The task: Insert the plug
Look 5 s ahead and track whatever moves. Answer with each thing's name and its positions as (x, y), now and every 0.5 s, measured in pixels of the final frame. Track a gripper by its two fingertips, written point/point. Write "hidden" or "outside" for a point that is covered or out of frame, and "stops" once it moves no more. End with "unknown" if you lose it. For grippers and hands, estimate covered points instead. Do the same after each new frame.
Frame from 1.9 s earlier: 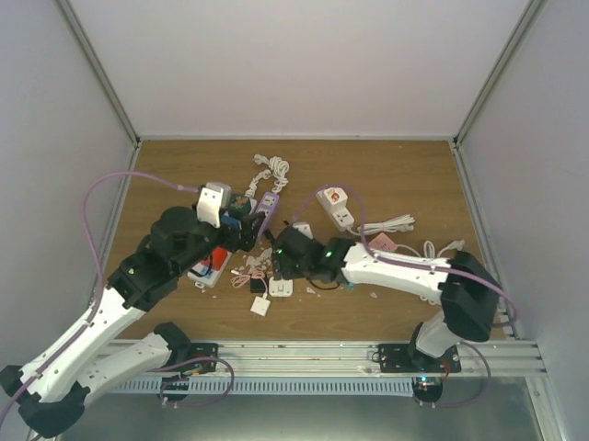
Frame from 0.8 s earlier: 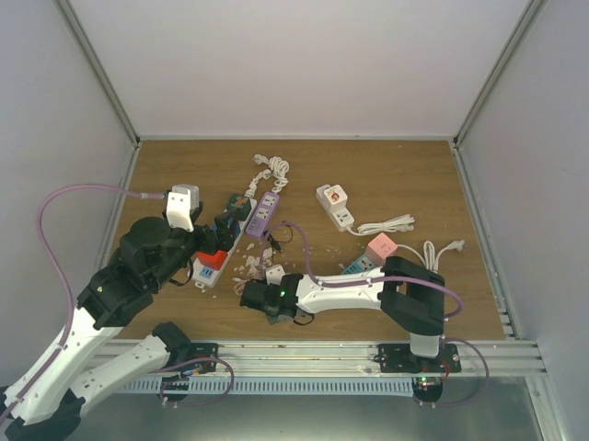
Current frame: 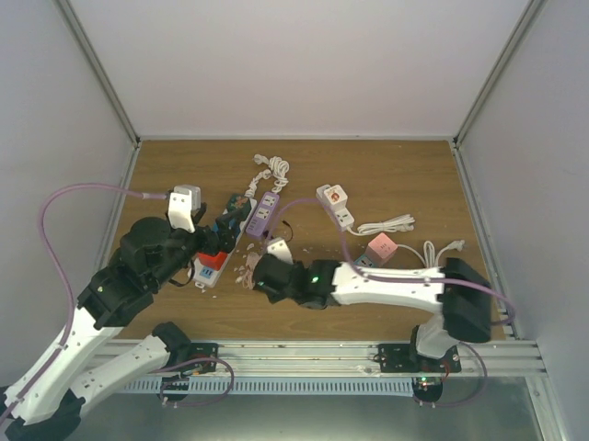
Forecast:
white charger with pink cable: hidden (302, 231) (301, 248) (304, 292) (305, 301) hidden hidden (300, 267) (292, 260) (284, 253) (249, 216)
robot's left gripper: (206, 204)/(242, 211) (250, 219)/(275, 231) (282, 233)/(295, 238) (275, 229)/(292, 231) (259, 240)/(279, 240) (254, 240)/(274, 240) (253, 240)/(276, 241) (275, 249)/(287, 256) (279, 250)/(294, 254) (284, 248)/(290, 250) (247, 212)/(256, 217)
robot's right gripper: (266, 278)/(282, 271) (297, 240)/(312, 232) (292, 243)/(304, 229) (287, 245)/(299, 232) (288, 302)/(311, 287) (298, 313)/(319, 303) (299, 301)/(313, 294) (296, 271)/(309, 262) (287, 264)/(299, 251) (279, 262)/(291, 247) (289, 260)/(314, 240)

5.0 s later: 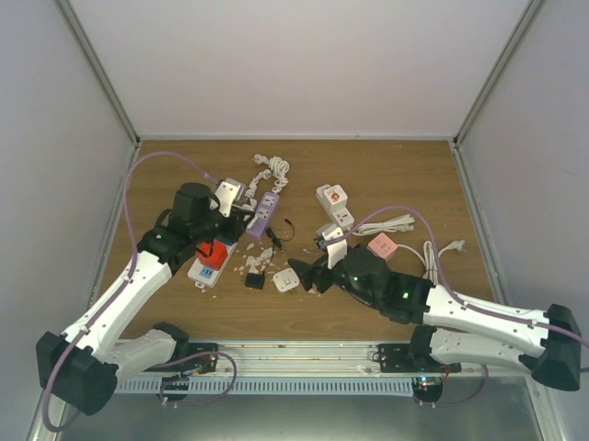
white charger with pink cable: (247, 213) (222, 206) hidden hidden hidden hidden (226, 210) (226, 210) (225, 210) hidden hidden
long white power strip with red, blue and green cubes: (222, 243) (222, 243) (222, 243) (222, 239) (222, 235) (222, 232) stops
robot's left gripper: (244, 210)/(253, 215) (218, 204)/(228, 209) (220, 215)/(229, 220) (221, 214)/(229, 218) (221, 208)/(230, 213) (222, 206)/(230, 210) (222, 206)/(230, 211) (206, 204)/(230, 216) (196, 192)/(225, 200) (250, 218)/(271, 227) (264, 210)/(284, 215)
robot's right gripper: (290, 260)/(316, 241) (296, 266)/(320, 254) (295, 267)/(319, 255) (296, 267)/(319, 255) (295, 268)/(319, 255) (292, 269)/(316, 255) (289, 267)/(313, 253) (288, 267)/(312, 253) (290, 262)/(315, 252) (298, 260)/(326, 257) (304, 266)/(332, 264)

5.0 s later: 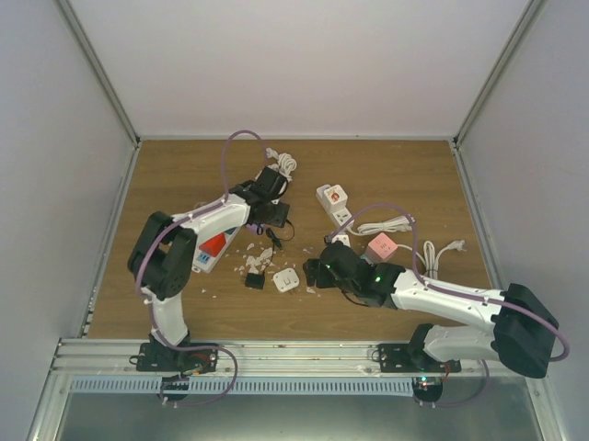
white square plug adapter: (285, 280) (285, 280) (286, 282) (291, 288) (290, 288) (290, 285) (300, 263) (297, 235) (286, 233) (286, 230) (288, 243)
purple power strip: (263, 212) (264, 213) (272, 222) (280, 236) stops
robot's left gripper: (263, 211)/(283, 216) (252, 212)/(274, 220) (259, 225)/(274, 233) (266, 239)/(283, 254) (270, 216)/(294, 231) (258, 192)/(287, 203) (240, 187)/(273, 197) (273, 231)/(290, 236) (287, 234)/(292, 235) (288, 231)/(291, 233) (294, 242)/(295, 245)
robot's right gripper: (304, 266)/(332, 264) (305, 266)/(332, 265) (305, 269)/(331, 267) (289, 294)/(315, 281) (287, 299)/(312, 280) (287, 293)/(304, 279) (295, 274)/(315, 261) (288, 246)/(310, 232) (277, 247)/(296, 230) (287, 243)/(312, 220) (294, 234)/(303, 223)

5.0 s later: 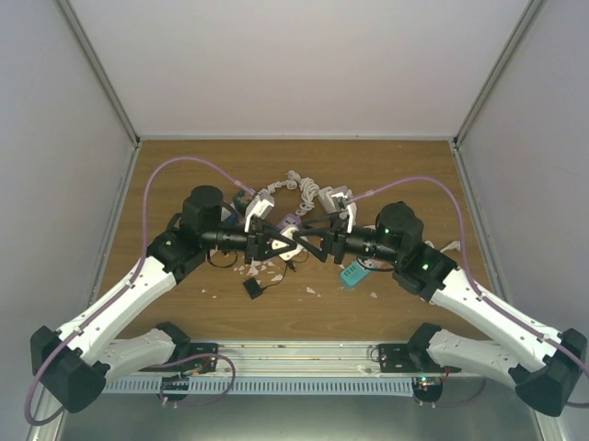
white square plug adapter: (288, 243) (289, 244) (289, 245) (289, 245) (312, 241) (344, 244) (359, 244) (371, 241) (375, 240) stops
teal power strip with pink cube: (368, 263) (368, 263) (368, 263) (368, 263) (368, 263) (368, 263) (360, 266) stops
robot's left gripper: (294, 242)/(295, 245) (295, 246)/(295, 250) (296, 247)/(296, 254) (299, 249)/(299, 253) (316, 239)/(320, 242) (352, 252)/(356, 256) (359, 249)/(362, 253) (371, 248)/(374, 252) stops
robot's right gripper: (294, 235)/(302, 224) (292, 233)/(293, 229) (292, 232)/(292, 229) (291, 233)/(293, 226) (336, 205)/(358, 206) (398, 229)/(415, 241) (384, 236)/(396, 247) (383, 238)/(397, 252) (403, 226)/(420, 242) stops

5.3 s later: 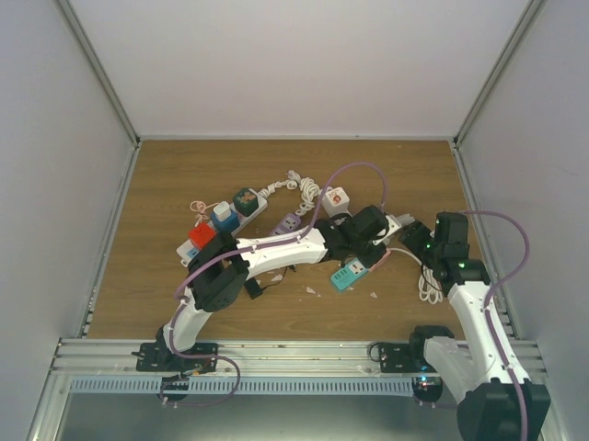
robot's left gripper: (377, 247)/(381, 251) (377, 247)/(381, 252) (373, 249)/(377, 254) (373, 248)/(379, 256) (368, 242)/(380, 256) (370, 246)/(373, 250) (360, 235)/(378, 254) (290, 201)/(322, 214) (218, 199)/(252, 200) (204, 209)/(237, 208) (200, 208)/(233, 206)
robot's right gripper: (404, 229)/(422, 245) (405, 229)/(423, 245) (407, 231)/(426, 247) (412, 234)/(432, 250) (410, 231)/(430, 248) (410, 232)/(429, 248) (408, 231)/(427, 246) (353, 222)/(378, 225) (253, 286)/(277, 269) (244, 298)/(259, 284) (250, 277)/(262, 270)

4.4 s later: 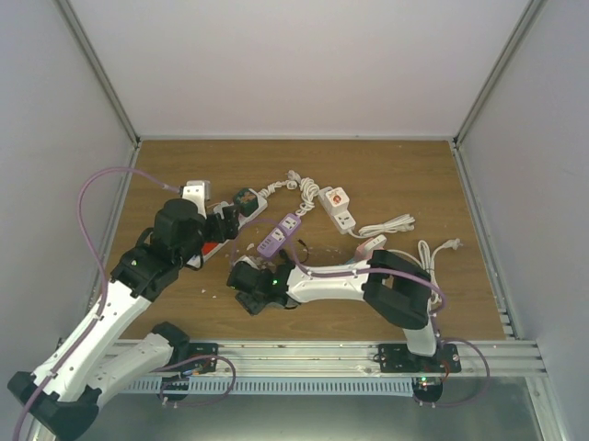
black power adapter with thin cable: hidden hidden (264, 216) (267, 220) (268, 223) (265, 225) (264, 224) (265, 221) (259, 212) (251, 203) (247, 203)
robot's left gripper: (204, 208)/(237, 207) (201, 209)/(234, 207) (208, 199)/(240, 202) (241, 201)/(264, 213) (234, 216)/(258, 217) (207, 219)/(230, 213) (210, 221)/(231, 216) (214, 226)/(234, 221) (227, 215)/(246, 214) (250, 212)/(269, 217) (247, 206)/(263, 208)
robot's right gripper: (244, 299)/(262, 283) (250, 284)/(261, 276) (262, 215)/(275, 218) (280, 187)/(287, 197) (270, 217)/(293, 221) (255, 221)/(276, 212) (259, 227)/(279, 217) (261, 224)/(276, 217) (259, 188)/(275, 188) (253, 193)/(266, 201) (247, 196)/(258, 206)

